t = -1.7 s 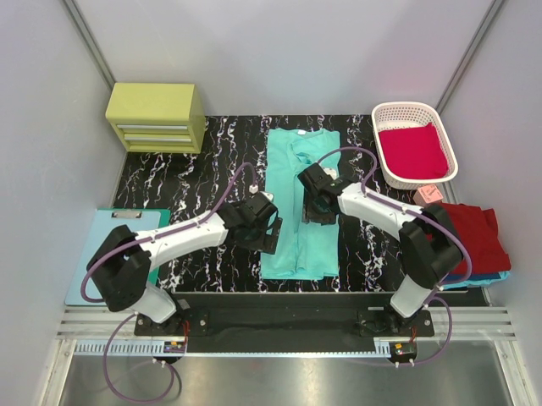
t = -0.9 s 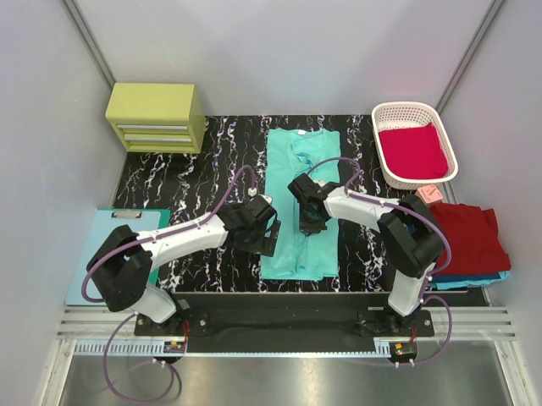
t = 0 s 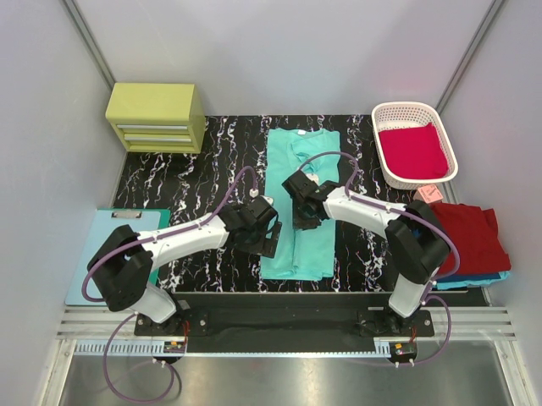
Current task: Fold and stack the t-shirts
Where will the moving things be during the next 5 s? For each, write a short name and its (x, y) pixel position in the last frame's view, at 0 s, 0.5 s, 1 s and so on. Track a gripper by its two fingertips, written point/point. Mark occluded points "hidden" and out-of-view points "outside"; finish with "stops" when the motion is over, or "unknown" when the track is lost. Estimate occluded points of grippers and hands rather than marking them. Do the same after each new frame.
robot's right gripper: (297, 228)/(302, 228) (309, 160)/(324, 163) (307, 171)/(313, 172) (299, 146)/(309, 148) (313, 154)/(321, 156) (309, 156)/(321, 158) (302, 154)/(315, 156) (304, 155)/(311, 156) (308, 156)/(308, 156) (306, 148)/(306, 148) (291, 137)/(291, 137)

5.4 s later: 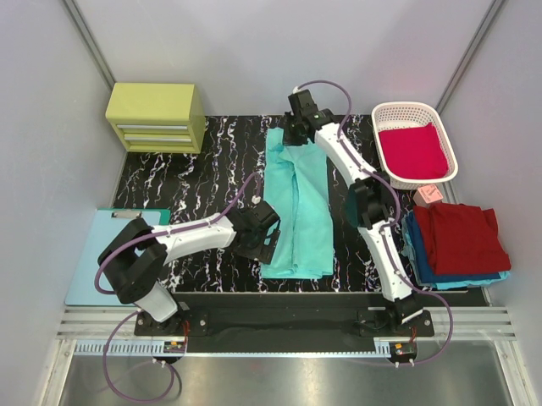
robot's left gripper: (239, 252)/(265, 261) (239, 253)/(265, 261) (239, 251)/(265, 260) (244, 249)/(270, 258) (244, 257)/(269, 266) (254, 261)/(278, 269) (256, 262)/(281, 270) (256, 262)/(280, 270) (256, 263)/(278, 270) (270, 267)/(285, 274) (273, 273)/(279, 275)
robot's right gripper: (284, 144)/(284, 144) (280, 162)/(286, 163) (282, 139)/(306, 142) (309, 227)/(335, 225) (317, 244)/(346, 247) (327, 266)/(353, 269) (320, 265)/(345, 268) (322, 269)/(332, 270) (330, 272)/(330, 272) (330, 274)/(330, 274) (325, 271)/(325, 271)

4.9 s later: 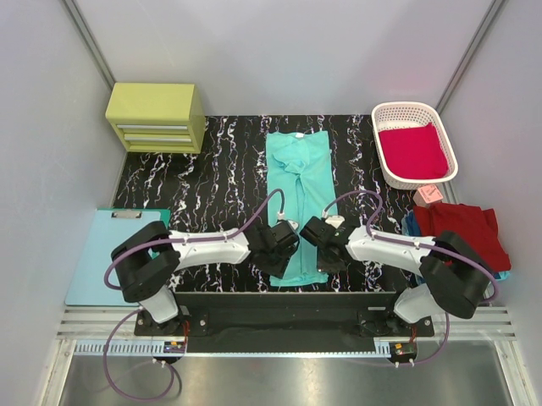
teal t-shirt: (301, 209) (296, 209) (296, 202) (296, 190) (298, 183) (298, 177) stops
robot's left gripper: (273, 271)/(282, 275) (266, 276)/(266, 276) (268, 256)/(268, 256) (270, 229)/(270, 229) (271, 203)/(272, 203) (271, 184)/(272, 184) (271, 181)/(273, 181) (255, 174)/(278, 174) (263, 207)/(281, 209) (266, 212)/(282, 213) (270, 212)/(283, 212)
robot's right gripper: (326, 271)/(326, 271) (325, 268)/(325, 268) (319, 252)/(319, 252) (323, 228)/(323, 228) (323, 202)/(323, 202) (323, 184)/(323, 184) (320, 185)/(320, 185) (311, 173)/(336, 176) (315, 203)/(321, 204) (308, 192)/(313, 193) (298, 190)/(303, 190)

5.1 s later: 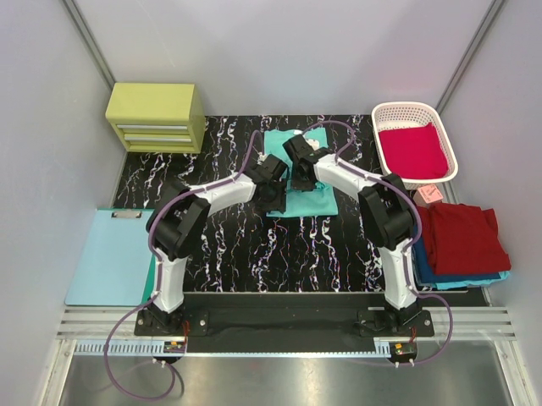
teal t-shirt: (299, 174) (300, 174) (301, 178) (294, 186) (293, 187) (293, 187) (293, 187) (293, 186) (291, 184) (292, 185) (292, 190)
robot's left gripper: (270, 212)/(283, 212) (270, 212)/(283, 213) (272, 218)/(284, 219) (259, 214)/(279, 216) (259, 217)/(278, 219) (257, 223)/(276, 226) (256, 227)/(275, 229) (257, 231)/(274, 232) (256, 230)/(273, 231) (260, 230)/(268, 231) (261, 236)/(261, 236)
robot's right gripper: (297, 189)/(302, 190) (294, 175)/(304, 176) (297, 150)/(309, 153) (308, 130)/(326, 135) (323, 211)/(333, 212) (331, 225)/(339, 226) (327, 231)/(336, 232) (324, 229)/(332, 230) (323, 228)/(329, 229) (325, 229)/(325, 229) (329, 236)/(329, 236)

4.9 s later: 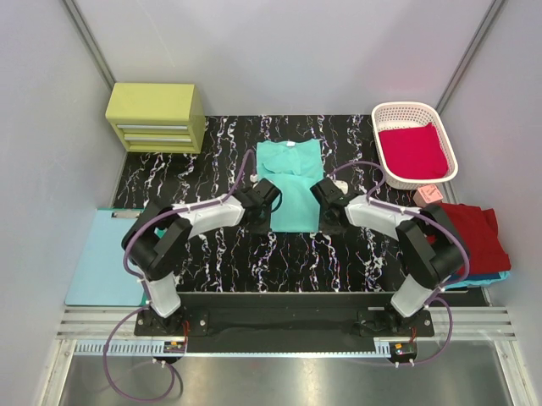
teal t-shirt: (292, 187) (291, 198) (291, 190) (291, 179) (291, 168) (289, 169) (286, 170) (286, 180) (288, 197) (289, 209) (288, 188)
robot's left gripper: (263, 232)/(263, 232) (258, 242)/(258, 242) (263, 217)/(263, 217) (251, 182)/(251, 182) (254, 155)/(254, 155) (250, 151)/(250, 151) (251, 165)/(251, 165) (245, 212)/(245, 212) (243, 230)/(243, 230) (244, 199)/(244, 199) (247, 178)/(247, 178)
robot's right gripper: (326, 232)/(326, 232) (330, 240)/(330, 240) (329, 216)/(329, 216) (332, 182)/(332, 182) (330, 157)/(330, 157) (321, 150)/(321, 150) (327, 171)/(327, 171) (329, 210)/(329, 210) (334, 230)/(334, 230) (335, 198)/(335, 198) (328, 173)/(328, 173)

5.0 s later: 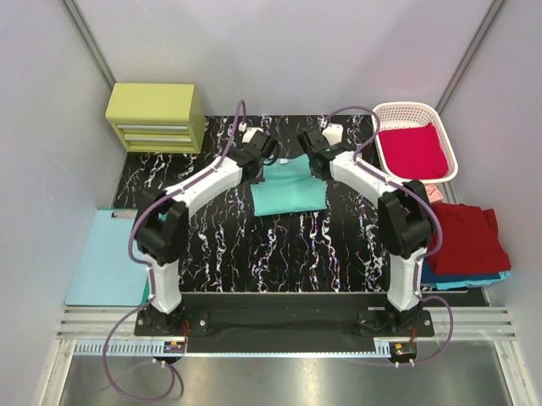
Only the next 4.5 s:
teal t-shirt: (288, 186) (289, 188) (287, 204) (286, 213) (282, 211) (280, 214) (280, 222) (277, 245) (278, 253) (283, 254)
robot's left gripper: (248, 179)/(248, 179) (252, 185)/(252, 185) (248, 228)/(248, 228) (251, 241)/(251, 241) (240, 178)/(240, 178) (244, 198)/(244, 198) (242, 198)/(242, 198) (239, 241)/(239, 241) (235, 256)/(235, 256) (219, 245)/(246, 250)
robot's right gripper: (328, 174)/(328, 174) (331, 187)/(331, 187) (331, 226)/(331, 226) (339, 239)/(339, 239) (335, 176)/(335, 176) (329, 187)/(329, 187) (330, 197)/(330, 197) (329, 241)/(329, 241) (334, 256)/(334, 256) (321, 253)/(342, 250)

